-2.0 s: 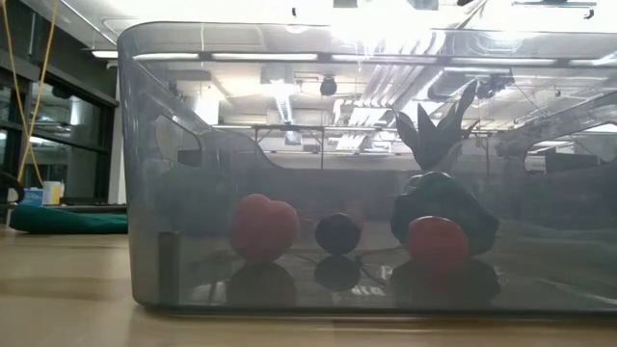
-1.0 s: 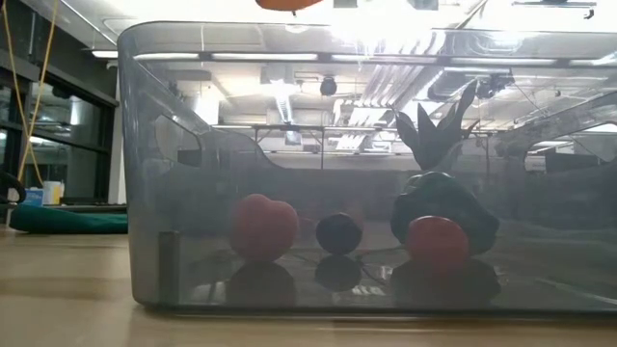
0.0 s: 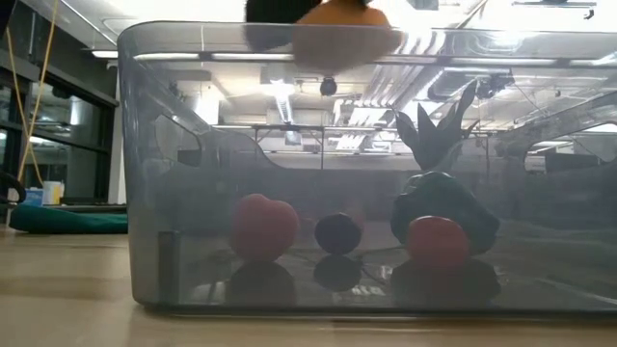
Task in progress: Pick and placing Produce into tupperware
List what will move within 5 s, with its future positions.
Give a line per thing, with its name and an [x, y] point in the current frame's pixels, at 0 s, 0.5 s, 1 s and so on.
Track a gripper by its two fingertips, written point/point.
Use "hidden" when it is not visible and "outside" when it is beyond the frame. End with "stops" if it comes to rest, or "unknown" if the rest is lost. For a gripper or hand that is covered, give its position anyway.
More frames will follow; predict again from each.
toy croissant: [345, 35] [352, 59] [358, 78] [357, 120] [344, 185] [343, 215] [342, 233] stops
red apple: [263, 228] [263, 228] [263, 228] [260, 228] [243, 228] [232, 228] [225, 227] stops
red tomato: [438, 244] [438, 244] [438, 244] [438, 244] [439, 244] [446, 243] [451, 243] stops
robot's left gripper: [338, 73]/[355, 32] [343, 101]/[361, 63] [346, 110]/[364, 73] [333, 163]/[349, 138] [341, 208]/[359, 192] [341, 210]/[360, 195] [343, 210]/[372, 186] [352, 121]/[367, 88] [312, 87]/[317, 68] [287, 74]/[290, 63] [267, 42]/[270, 31]

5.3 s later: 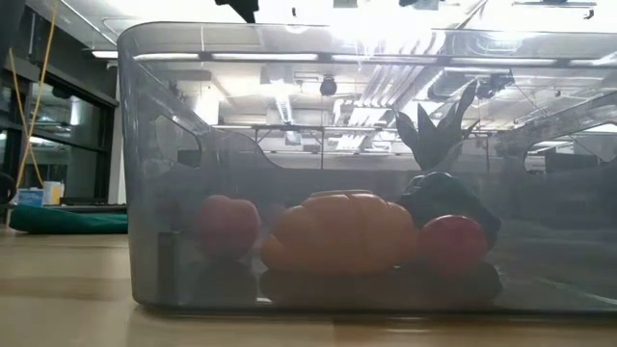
robot's left gripper: [252, 23]/[255, 12] outside [193, 15]/[193, 4] [185, 46]/[183, 31] [197, 63]/[195, 45] stops
robot's right gripper: outside/[401, 4] [373, 52]/[377, 73] [367, 106]/[375, 123] [357, 161]/[366, 175] [355, 182]/[360, 192] [359, 209]/[365, 215] [351, 218]/[358, 223] [350, 223]/[358, 228] [351, 224]/[356, 227] [351, 222]/[355, 225] [316, 153]/[321, 161]

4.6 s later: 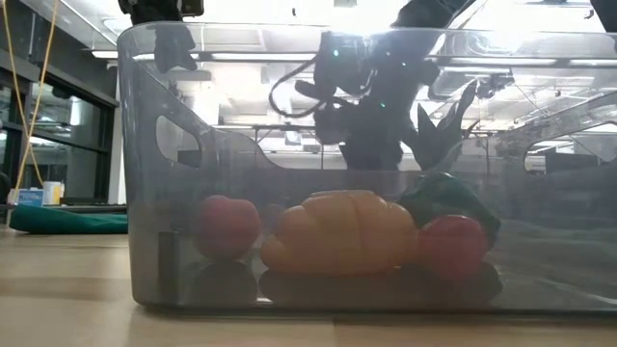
pink peach: hidden [317, 142] [340, 112] [367, 81] [382, 27] [393, 2] [399, 14] [391, 67] [381, 132] [490, 211] [564, 248]
robot's left gripper: [195, 67]/[193, 50] [195, 67]/[193, 49] [189, 70]/[187, 52] [169, 69]/[167, 47] [165, 65]/[165, 41] [165, 68]/[167, 45] [166, 70]/[169, 48] stops
robot's right gripper: [348, 216]/[353, 219] [313, 141]/[317, 150] [339, 110]/[337, 121] [373, 76]/[362, 96] [399, 1]/[378, 37] outside/[389, 15] outside/[400, 7] [400, 74]/[398, 101] [377, 96]/[379, 123] [370, 90]/[374, 129] [315, 52]/[319, 78]

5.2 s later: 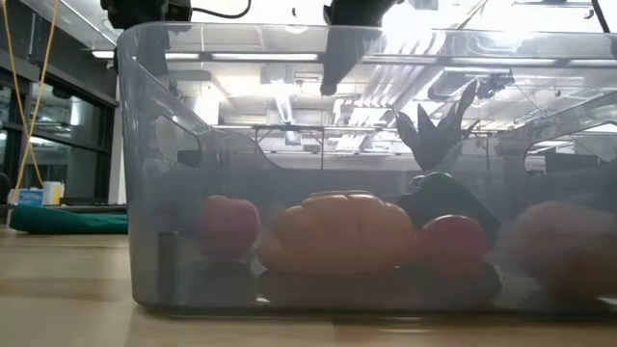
robot's left gripper: [164, 72]/[166, 51] [165, 72]/[167, 51] [191, 67]/[193, 48] [203, 61]/[205, 41] stops
robot's right gripper: [332, 73]/[330, 87] [335, 87]/[338, 100] [414, 128]/[404, 134] [360, 126]/[368, 133] [370, 111]/[392, 115] [376, 85]/[402, 92] [373, 121]/[399, 126] [388, 138]/[415, 142] [392, 135]/[420, 138] [394, 155]/[422, 157] [390, 157]/[419, 160]

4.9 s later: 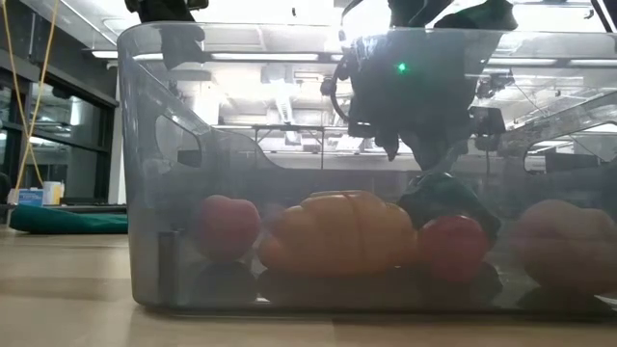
robot's left gripper: [205, 60]/[203, 42] [205, 60]/[202, 42] [205, 65]/[203, 48] [205, 66]/[201, 50] [205, 66]/[200, 51] [203, 67]/[198, 52] [195, 72]/[189, 56] stops
robot's right gripper: [391, 157]/[420, 159] [383, 161]/[412, 163] [390, 176]/[419, 178] [410, 209]/[440, 207] [405, 205]/[434, 204] [401, 172]/[431, 170] [387, 135]/[419, 136] [395, 114]/[427, 114] [406, 138]/[439, 134] [407, 138]/[441, 134] [399, 139]/[433, 136]

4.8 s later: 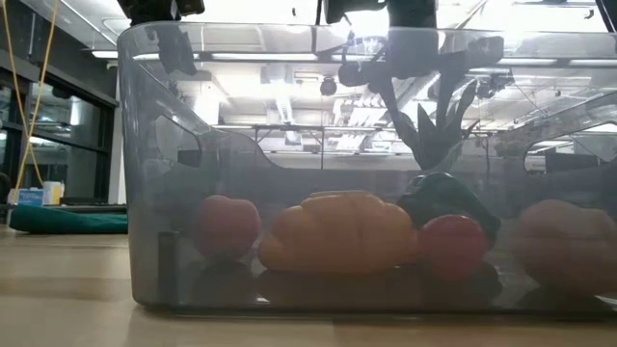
robot's right gripper: [404, 138]/[438, 135] [389, 141]/[430, 138] [384, 146]/[424, 143] [393, 172]/[434, 170] [400, 177]/[439, 175] [400, 191]/[438, 192] [400, 194]/[438, 195] [399, 209]/[441, 212] [402, 207]/[445, 208] [401, 217]/[443, 219] [403, 217]/[445, 218]

